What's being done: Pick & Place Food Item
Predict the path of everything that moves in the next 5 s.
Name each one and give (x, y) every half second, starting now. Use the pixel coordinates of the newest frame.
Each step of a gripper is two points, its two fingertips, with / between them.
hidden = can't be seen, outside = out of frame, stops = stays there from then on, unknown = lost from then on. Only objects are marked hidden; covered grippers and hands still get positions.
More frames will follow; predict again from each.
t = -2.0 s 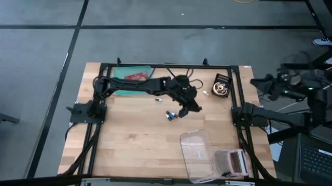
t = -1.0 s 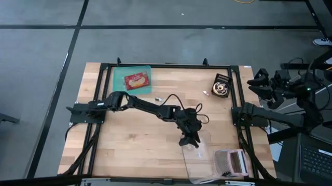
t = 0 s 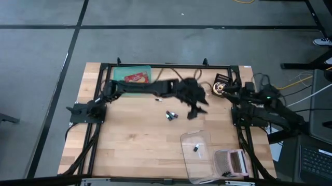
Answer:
silver-capped mini lipstick: (159, 99) (159, 99) (159, 99) hidden hidden hidden (186, 89) (191, 104) (196, 128) (192, 147) (187, 147)
robot's left gripper: (208, 105)/(207, 113) (186, 83)/(187, 90) (172, 83)/(173, 90) (162, 91)/(162, 97) (160, 99)/(158, 104) (160, 101)/(161, 102) (183, 87)/(183, 87) (195, 105)/(195, 106) (200, 126)/(200, 127) (197, 146)/(196, 147) (202, 139)/(201, 145)
robot's right gripper: (222, 94)/(222, 89) (209, 96)/(210, 93) (209, 94)/(210, 90) (209, 94)/(210, 90) (209, 93)/(210, 89) (210, 91)/(211, 88) (210, 91)/(211, 87) (210, 91)/(211, 87) (209, 92)/(211, 89) (209, 93)/(210, 90) (208, 94)/(209, 91)

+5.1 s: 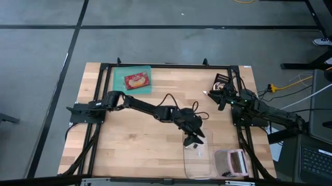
robot's left gripper: (204, 137)/(203, 143) (185, 109)/(183, 116) (169, 111)/(167, 116) (168, 112)/(167, 116) (166, 113)/(166, 115) (167, 113)/(166, 117) (167, 111)/(165, 118) (171, 107)/(170, 113) (170, 111)/(171, 116) (169, 112)/(169, 114) (195, 90)/(195, 91)

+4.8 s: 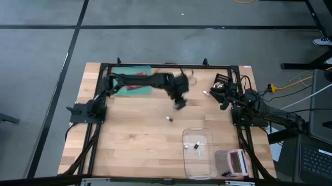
long dark lipstick with red end: hidden (205, 84) (206, 103) (208, 122) (210, 141) (207, 142) (205, 143) stops
robot's left gripper: (182, 104)/(182, 104) (205, 85)/(206, 86) (210, 117)/(210, 118) (211, 139)/(211, 140) (209, 142)/(210, 144) (212, 138)/(213, 144) (184, 110)/(184, 117) (166, 118)/(165, 124) (163, 115)/(162, 121) (169, 115)/(167, 120) (170, 118)/(168, 123)
robot's right gripper: (209, 92)/(210, 89) (210, 92)/(210, 89) (210, 93)/(210, 90) (209, 95)/(209, 92) (209, 96)/(208, 93) (212, 95)/(210, 92) (223, 91)/(220, 87) (226, 87)/(222, 84) (226, 80)/(223, 78) stops

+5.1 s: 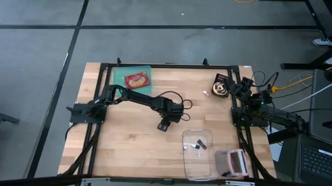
black and silver mini lipstick: (196, 146) (196, 146) (196, 146) (196, 146) (196, 146) (196, 146) (198, 148) (201, 151) stops
maroon and silver mini lipstick: hidden hidden (201, 77) (200, 118) hidden (192, 143) (190, 143) (186, 142) stops
robot's left gripper: (171, 118)/(169, 123) (173, 119)/(173, 120) (205, 79)/(205, 80) (206, 113)/(205, 115) (188, 147)/(188, 149) (197, 141)/(197, 142) (196, 140)/(196, 141) (198, 136)/(197, 142) (189, 116)/(189, 122) (175, 106)/(174, 112) (183, 96)/(182, 102)

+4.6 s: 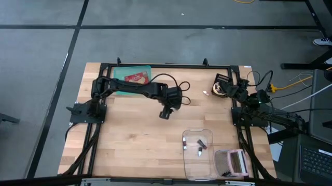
dark and silver mini lipstick: hidden hidden (176, 107) hidden hidden hidden (206, 75) (206, 96) (206, 122) (205, 148) (203, 155)
robot's left gripper: (175, 105)/(173, 111) (186, 93)/(186, 99) (199, 95)/(198, 101) (182, 102)/(180, 107) (178, 107)/(176, 112) (178, 109)/(178, 110) (207, 81)/(207, 82) (209, 73)/(209, 75) (210, 129)/(209, 130) (211, 152)/(211, 154) (211, 147)/(211, 152)

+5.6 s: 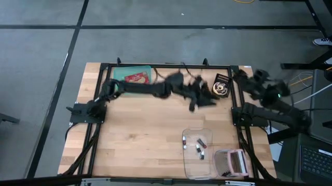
robot's left gripper: (220, 100)/(217, 105) (205, 73)/(204, 78) (156, 42)/(157, 49) (146, 60)/(146, 65) (145, 64)/(145, 67) (146, 66)/(146, 69) (146, 65)/(147, 67) (147, 65)/(147, 67) (147, 66)/(147, 67) (147, 66)/(147, 68) (146, 60)/(146, 63)
robot's right gripper: (238, 77)/(234, 73) (200, 70)/(202, 65) (202, 65)/(205, 61) (203, 80)/(206, 77) (202, 92)/(205, 88) (204, 96)/(207, 90) (204, 96)/(206, 91) (204, 94)/(207, 89) (204, 96)/(206, 92) (203, 97)/(204, 96) (189, 100)/(189, 100)

